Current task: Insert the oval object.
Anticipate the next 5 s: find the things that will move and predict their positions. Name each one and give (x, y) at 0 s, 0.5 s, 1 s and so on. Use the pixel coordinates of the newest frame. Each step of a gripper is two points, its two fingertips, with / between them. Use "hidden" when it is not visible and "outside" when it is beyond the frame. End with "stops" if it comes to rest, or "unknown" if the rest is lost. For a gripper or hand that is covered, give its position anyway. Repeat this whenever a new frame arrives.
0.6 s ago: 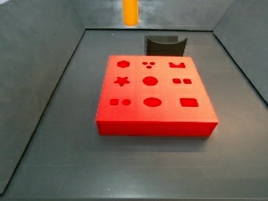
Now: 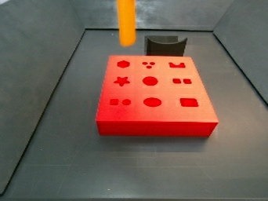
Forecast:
orange oval peg: (126, 18) (133, 34) (139, 51) (145, 67) (153, 69) (164, 77) (163, 77) (159, 80) (155, 82) (157, 88) (155, 94)
robot gripper: outside outside outside (151, 66)/(140, 57) (157, 68)/(150, 58) (166, 77)/(164, 65) (164, 77)/(163, 65) (160, 79)/(159, 67) (155, 81)/(155, 70) (159, 89)/(158, 77) (155, 98)/(156, 86)

